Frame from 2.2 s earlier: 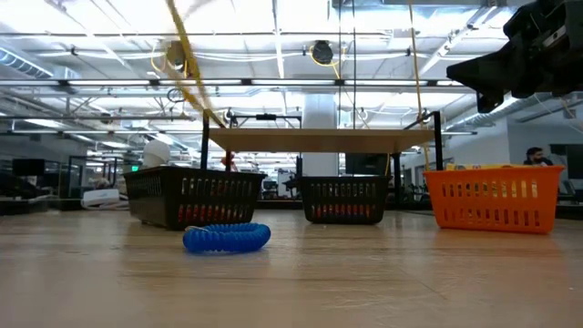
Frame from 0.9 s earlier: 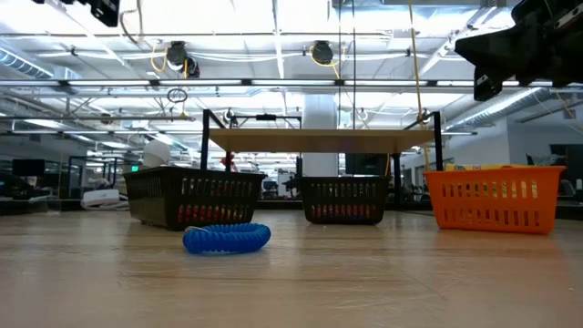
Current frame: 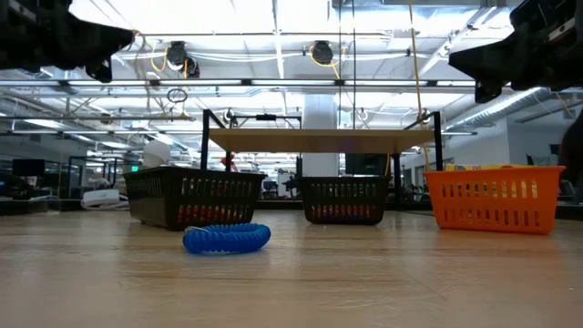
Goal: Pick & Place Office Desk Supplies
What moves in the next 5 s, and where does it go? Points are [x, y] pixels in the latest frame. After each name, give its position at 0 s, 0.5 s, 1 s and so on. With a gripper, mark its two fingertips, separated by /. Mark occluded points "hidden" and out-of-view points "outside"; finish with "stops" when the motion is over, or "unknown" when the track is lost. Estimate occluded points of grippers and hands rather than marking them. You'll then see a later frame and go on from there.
yellow cord: [145, 75] [145, 89] [141, 90] [142, 90] [148, 91] [156, 85] [172, 67] [191, 100] [188, 153] [178, 169] hidden
robot's left gripper: [132, 34]/[132, 34] [126, 52]/[126, 52] [126, 53]/[126, 53] [126, 52]/[126, 52] [126, 52]/[126, 52] [131, 46]/[131, 46] outside [176, 65]/[176, 65] [173, 131]/[173, 131] [177, 136]/[170, 133] [179, 140]/[162, 135]
robot's right gripper: [452, 73]/[452, 73] [448, 75]/[448, 75] [448, 73]/[448, 73] [448, 73]/[448, 73] [448, 73]/[448, 73] [448, 73]/[448, 73] [448, 74]/[448, 74] [445, 80]/[445, 80] stops

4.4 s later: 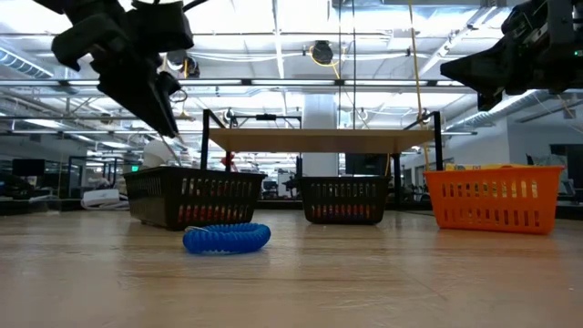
robot's left gripper: [176, 135]/[171, 133] [178, 141]/[163, 135] [176, 35]/[156, 21] [152, 3]/[151, 2] [155, 54]/[155, 54] [158, 96]/[157, 96] stops
robot's right gripper: [443, 83]/[443, 83] [443, 83]/[443, 83] [443, 88]/[443, 88] [440, 85]/[440, 85] [437, 89]/[437, 89] [446, 54]/[446, 54] [408, 29]/[408, 29] [343, 13]/[343, 13] [251, 31]/[256, 43] [230, 99]/[229, 112] [201, 202]/[207, 204]

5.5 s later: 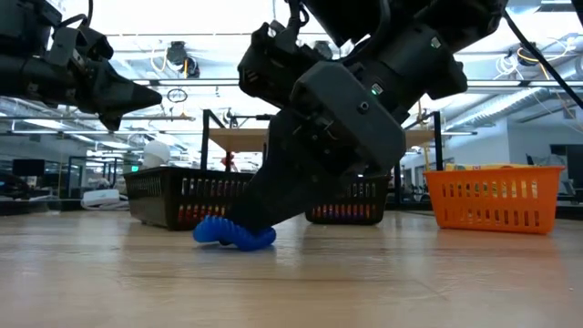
blue coiled wristband: [234, 233] [251, 216] [317, 160] [383, 104] [449, 48] [450, 48] [441, 66] [409, 49] [363, 91] [354, 147] [347, 179]
robot's right gripper: [229, 258]/[233, 251] [237, 246]/[237, 245] [284, 49]/[284, 49] [400, 13]/[400, 13] [434, 53]/[434, 54] [437, 71]/[436, 72] [436, 78]/[435, 78] [399, 66]/[399, 67] [356, 108]/[356, 109] [344, 160]/[344, 160] [345, 179]/[345, 179]

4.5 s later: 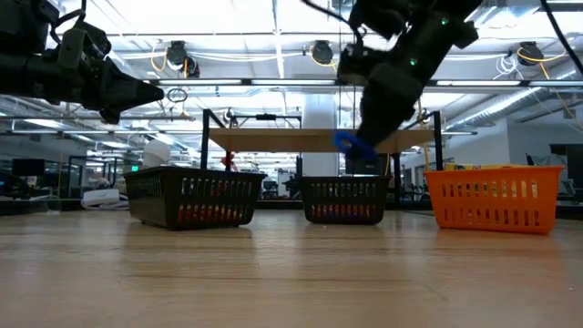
blue coiled wristband: [354, 147] [347, 179] [339, 210] stops
robot's right gripper: [344, 160]/[344, 160] [345, 179]/[345, 179] [337, 167]/[341, 169] [344, 2]/[343, 8] [413, 17]/[413, 17] [426, 50]/[426, 50] [428, 77]/[428, 77] [428, 73]/[428, 73] stops

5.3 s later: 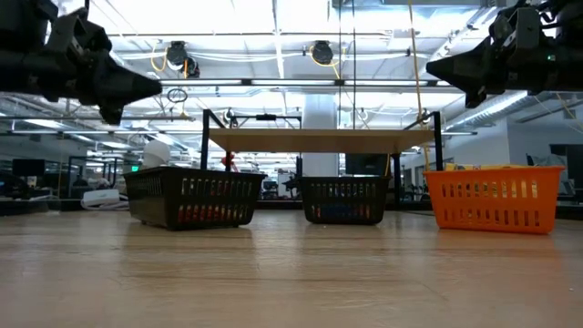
black plastic basket: [194, 198] [194, 198] [194, 198] [194, 198] [199, 198] [206, 198] [184, 164] [142, 113] [131, 77] [174, 37] [227, 38]
robot's left gripper: [162, 90]/[161, 88] [176, 56]/[176, 56] [208, 68]/[208, 66] [213, 143]/[211, 141] [215, 180]/[221, 177] [216, 200]/[220, 201] [208, 182]/[208, 182] [134, 98]/[134, 98] [107, 73]/[107, 73] [149, 33]/[149, 33] [222, 22]/[222, 22]

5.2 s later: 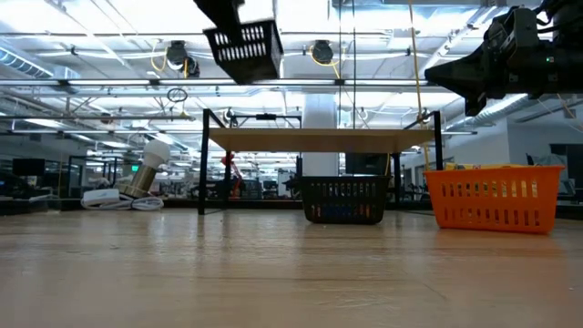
black plastic basket: [246, 51] [256, 96] [252, 107] [248, 109] [248, 111] [248, 112] [243, 111] stops
robot's left gripper: [238, 46]/[238, 46] [251, 99]/[251, 99] [246, 108]/[246, 108] [243, 108]/[243, 108] [239, 117]/[239, 117] [237, 118]/[237, 118] [230, 121]/[229, 120] [232, 120]/[230, 120] [234, 119]/[232, 120] [236, 113]/[232, 116] [229, 41]/[221, 36]

